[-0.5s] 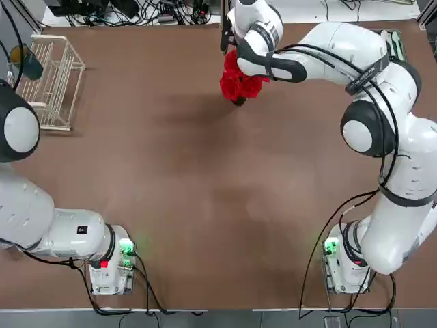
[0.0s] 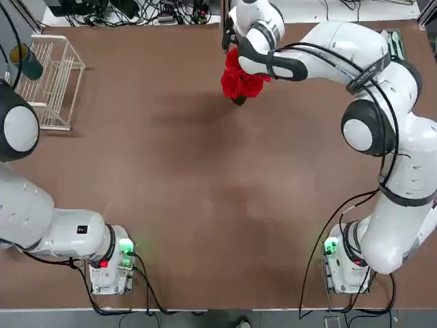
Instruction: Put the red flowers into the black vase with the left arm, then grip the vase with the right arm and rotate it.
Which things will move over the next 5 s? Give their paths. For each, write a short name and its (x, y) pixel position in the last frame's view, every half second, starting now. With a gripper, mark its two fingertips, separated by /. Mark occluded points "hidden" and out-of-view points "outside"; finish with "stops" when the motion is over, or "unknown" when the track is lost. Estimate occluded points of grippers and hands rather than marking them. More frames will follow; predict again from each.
red rose bouquet: (244, 74) (244, 72) (244, 69) (244, 67) (244, 67) (245, 65) (245, 62) (244, 57) (242, 51) (240, 46) (241, 46)
black vase: (240, 91) (241, 89) (241, 87) (241, 86) (241, 86) (241, 86) (242, 85) (243, 84) (244, 82) stops
right gripper: (226, 51)/(251, 62) (228, 47)/(252, 59) (229, 43)/(252, 57) (230, 38)/(253, 54) (232, 36)/(254, 53) (234, 32)/(254, 51) (238, 27)/(255, 48) (241, 22)/(255, 46) (244, 16)/(255, 44) (247, 12)/(255, 42) (251, 11)/(258, 43)

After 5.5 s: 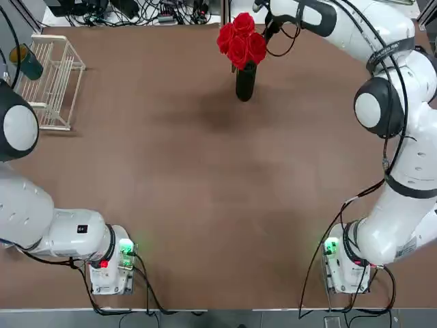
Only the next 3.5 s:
right gripper: (255, 11)/(262, 44) (278, 8)/(269, 42) (318, 3)/(307, 21) (348, 3)/(358, 8) (365, 7)/(391, 5) (367, 12)/(394, 13) stops

